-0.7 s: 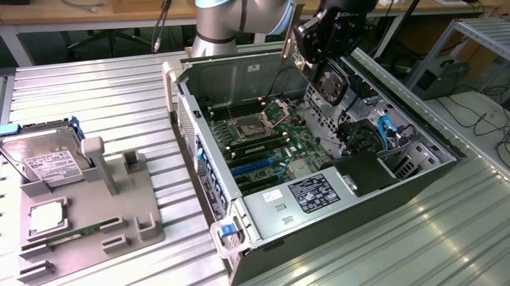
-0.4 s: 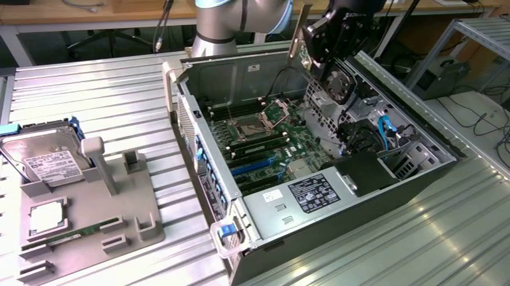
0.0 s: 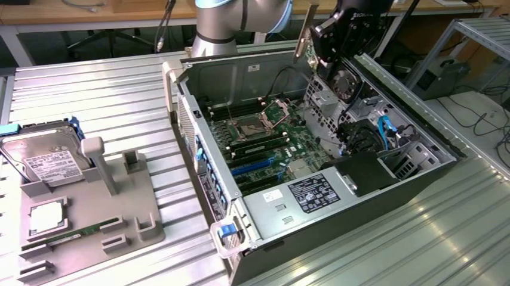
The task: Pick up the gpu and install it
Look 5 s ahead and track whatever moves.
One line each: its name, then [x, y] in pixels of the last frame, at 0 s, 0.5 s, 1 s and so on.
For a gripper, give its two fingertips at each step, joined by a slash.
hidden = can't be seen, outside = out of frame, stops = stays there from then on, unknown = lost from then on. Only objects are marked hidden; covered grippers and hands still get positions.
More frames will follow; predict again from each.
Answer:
graphics card with fan: [332, 64] [336, 63] [337, 63] [333, 63] [323, 65] [321, 65] stops
gripper: [377, 79]/[369, 80] [381, 79]/[373, 80] [381, 79]/[373, 80] [375, 79]/[366, 81] [366, 80]/[358, 82] stops

